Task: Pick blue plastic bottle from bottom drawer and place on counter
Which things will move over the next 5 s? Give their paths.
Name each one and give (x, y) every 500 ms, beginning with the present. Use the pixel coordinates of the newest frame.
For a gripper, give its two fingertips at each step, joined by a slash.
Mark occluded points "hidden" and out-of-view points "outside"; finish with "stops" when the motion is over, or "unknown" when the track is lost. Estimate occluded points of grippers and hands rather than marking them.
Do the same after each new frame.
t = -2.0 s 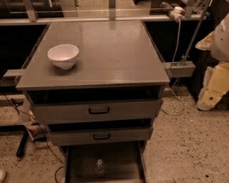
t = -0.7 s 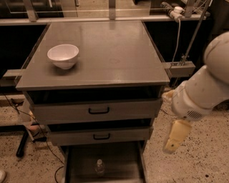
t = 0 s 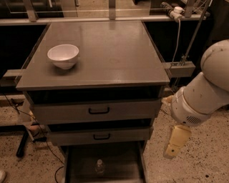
robot gripper: (167, 157)/(162, 100) (152, 176)/(148, 123) (137, 182)/(136, 139) (136, 182)/(136, 141) (132, 182)/(134, 145) (127, 182)/(131, 148) (123, 182)/(129, 151) (117, 182)/(123, 153) (109, 182)/(114, 154) (103, 182)/(108, 154) (104, 182)/(108, 155)

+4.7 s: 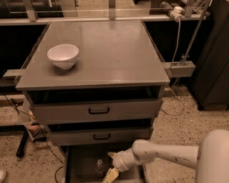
robot gripper: (103, 182)/(108, 154) (104, 182)/(109, 155) (102, 182)/(109, 155) (99, 182)/(107, 154) (95, 181)/(103, 154) (91, 180)/(99, 156) (91, 176)/(96, 159) (91, 172)/(95, 161) (91, 170)/(95, 160) (93, 168)/(96, 159) (96, 166)/(100, 157)

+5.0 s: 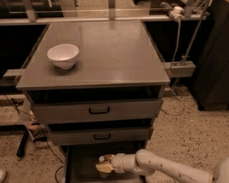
clear plastic water bottle: (103, 167) (107, 161) (111, 152) (114, 144) (115, 142) (117, 136) (118, 129) (120, 124) (122, 117) (126, 105) (127, 91)
robot gripper: (96, 166)/(100, 157) (99, 159)/(103, 151) (103, 150)/(107, 142) (105, 142)/(110, 134) (106, 140)/(111, 131) (107, 133)/(113, 124) (109, 126)/(115, 116) (109, 121)/(116, 111) (111, 114)/(118, 104) (113, 103)/(121, 91) (114, 89)/(123, 76)

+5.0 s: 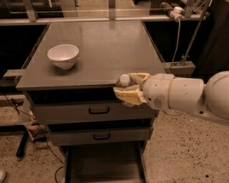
clear plastic water bottle: (127, 91) (128, 83) (128, 75) (128, 63) (124, 58) (120, 51) (116, 50) (113, 50) (112, 49) (112, 48) (112, 46)
robot gripper: (114, 89)/(123, 76) (114, 81)/(124, 68) (115, 73)/(125, 59) (114, 60)/(125, 47) (111, 54)/(121, 43) (107, 46)/(116, 37) (105, 44)/(113, 35) (102, 43)/(109, 34) (101, 42)/(109, 33) (102, 40)/(109, 31) (102, 36)/(109, 29)

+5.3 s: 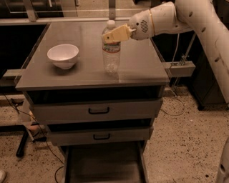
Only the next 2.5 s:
clear plastic water bottle: (111, 48) (111, 50) (109, 52) stops
robot gripper: (102, 38)/(109, 30) (102, 41)/(109, 33) (101, 42)/(108, 34) (101, 42)/(108, 34) (101, 44)/(108, 35) (101, 45)/(108, 35)

